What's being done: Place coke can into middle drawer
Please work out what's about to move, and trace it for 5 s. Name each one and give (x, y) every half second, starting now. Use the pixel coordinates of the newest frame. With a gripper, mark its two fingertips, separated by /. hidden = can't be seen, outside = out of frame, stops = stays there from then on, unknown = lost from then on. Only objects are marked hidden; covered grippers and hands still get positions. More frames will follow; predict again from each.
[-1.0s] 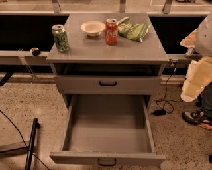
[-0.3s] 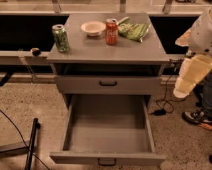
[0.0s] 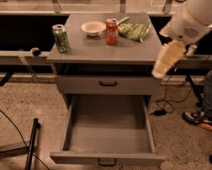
red coke can: (112, 32) (112, 32) (112, 32) (112, 32) (112, 32) (112, 32) (111, 32) (112, 31) (114, 27) (109, 43) (111, 57)
robot gripper: (157, 75)/(161, 33) (133, 53)/(141, 24) (117, 36)/(128, 21) (107, 26)/(118, 14) (101, 24)/(112, 15) (100, 26)/(110, 18) (102, 25)/(110, 18) (104, 23)/(109, 16) (106, 20)/(110, 11) (101, 38)/(103, 28) (102, 51)/(104, 42)

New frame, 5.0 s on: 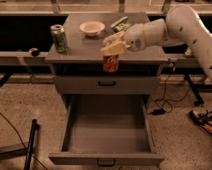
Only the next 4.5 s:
red coke can: (111, 57) (110, 64) (110, 73) (109, 96) (110, 101) (107, 115) (106, 124) (106, 131) (106, 134) (106, 135)
robot gripper: (102, 51)/(104, 42) (100, 59)/(103, 50) (100, 67)/(103, 58) (102, 93)/(105, 84) (104, 99)/(106, 89) (100, 114)/(103, 104) (99, 124)/(101, 113) (99, 132)/(101, 121) (100, 135)/(102, 124) (99, 137)/(102, 123)

